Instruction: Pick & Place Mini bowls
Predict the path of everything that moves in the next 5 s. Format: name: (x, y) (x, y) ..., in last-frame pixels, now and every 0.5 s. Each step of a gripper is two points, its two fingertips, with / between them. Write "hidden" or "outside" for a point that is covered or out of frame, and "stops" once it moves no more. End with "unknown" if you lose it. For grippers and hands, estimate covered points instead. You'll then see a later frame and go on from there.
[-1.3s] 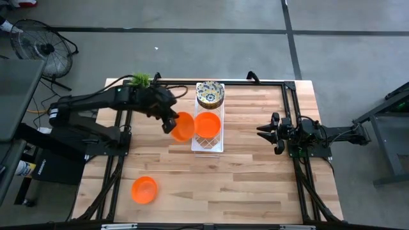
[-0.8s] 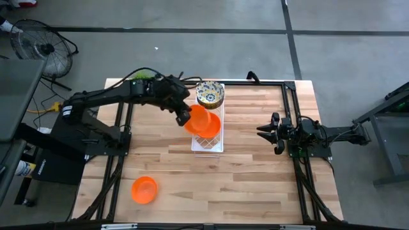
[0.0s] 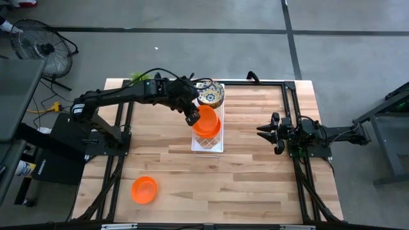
orange mini bowl: (144, 190) (144, 190) (144, 190) (144, 190) (144, 190) (144, 190) (144, 190) (144, 189) (148, 183) (159, 170) (171, 156)
robot's left gripper: (198, 109)/(198, 109) (201, 111)/(202, 112) (193, 109)/(196, 115) (172, 134)/(172, 142) (153, 165)/(151, 172) (144, 170)/(145, 177) (141, 171)/(142, 178) (141, 174)/(142, 181) (141, 178)/(141, 178) (154, 171)/(154, 171) (170, 145)/(170, 145)

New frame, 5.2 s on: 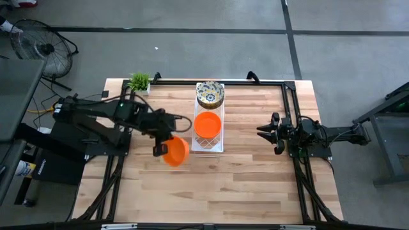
orange mini bowl: (175, 151) (188, 135) (198, 126) (206, 121) stops
robot's left gripper: (173, 138)/(173, 138) (184, 123)/(184, 123) (196, 112)/(196, 112) (199, 113)/(199, 113) (197, 112)/(198, 113) (198, 110)/(201, 114) (202, 114)/(202, 120) (188, 122)/(188, 128) (169, 126)/(168, 132) (163, 129)/(163, 135) (162, 130)/(162, 136)

